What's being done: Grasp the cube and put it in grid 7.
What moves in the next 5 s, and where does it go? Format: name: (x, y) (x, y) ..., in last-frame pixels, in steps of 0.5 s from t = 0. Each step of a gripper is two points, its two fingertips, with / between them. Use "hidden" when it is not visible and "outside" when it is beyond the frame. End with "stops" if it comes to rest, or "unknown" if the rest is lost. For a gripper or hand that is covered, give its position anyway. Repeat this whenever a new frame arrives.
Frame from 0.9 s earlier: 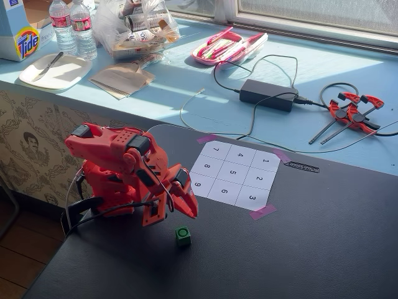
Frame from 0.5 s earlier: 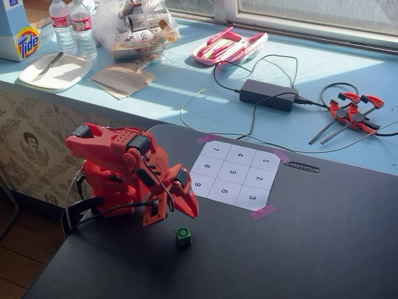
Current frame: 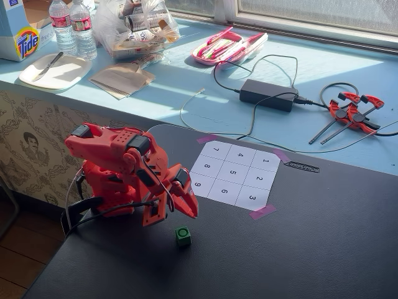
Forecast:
green cube: (183, 236) (183, 236) (183, 236) (183, 236) (183, 236) (182, 237) (180, 238) (178, 239) (204, 188) (215, 149) (218, 139)
red robot gripper: (194, 219)/(197, 217) (194, 219)/(197, 217) (194, 219)/(197, 217) (192, 220)/(195, 218) (183, 214)/(191, 211) (179, 221)/(189, 218) (176, 232)/(188, 229) (172, 244)/(187, 240) (203, 196)/(211, 187) (217, 157)/(219, 147) (219, 147)/(220, 137)

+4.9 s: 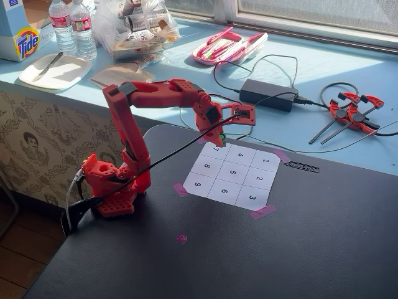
green cube: (220, 138) (211, 141) (211, 145) (212, 147) stops
red robot gripper: (221, 146)/(221, 136) (212, 149)/(213, 140) (212, 152)/(213, 142) (215, 145)/(217, 133) (218, 138)/(221, 126) (223, 130)/(224, 125) (190, 192)/(192, 189) (185, 214)/(188, 212) stops

